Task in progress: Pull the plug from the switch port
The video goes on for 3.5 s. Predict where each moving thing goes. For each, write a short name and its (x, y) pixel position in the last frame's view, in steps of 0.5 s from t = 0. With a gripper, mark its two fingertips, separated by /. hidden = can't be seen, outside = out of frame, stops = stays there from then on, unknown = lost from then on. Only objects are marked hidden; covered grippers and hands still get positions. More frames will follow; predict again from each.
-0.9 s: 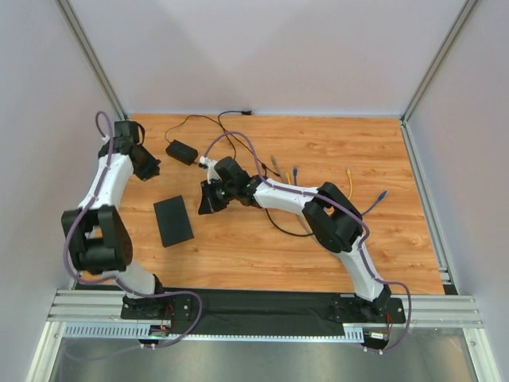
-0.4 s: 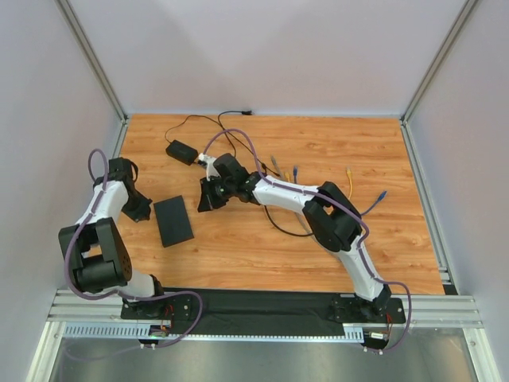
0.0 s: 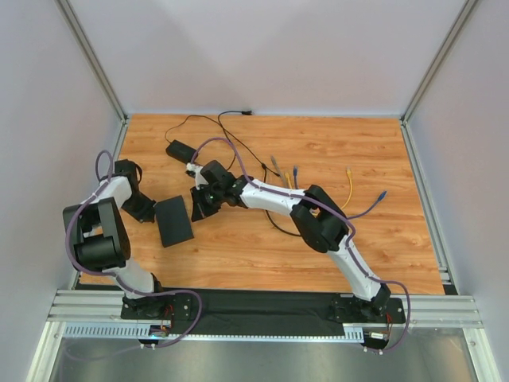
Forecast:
flat black network switch: (173, 221) (178, 221) (182, 219) (184, 219) (184, 219) (184, 210) (183, 206) (183, 206)
robot's left gripper: (152, 220)/(152, 220) (164, 207)/(164, 207) (173, 190)/(174, 189) (159, 233)/(167, 221) (172, 241)/(177, 231) (161, 220)/(165, 213) (156, 198)/(161, 192) (172, 199)/(186, 191)
robot's right gripper: (193, 220)/(193, 220) (195, 225)/(195, 225) (206, 217)/(206, 217) (197, 204)/(206, 198) (197, 209)/(204, 205) (203, 209)/(206, 207) (200, 211)/(207, 208) (234, 207)/(255, 199)

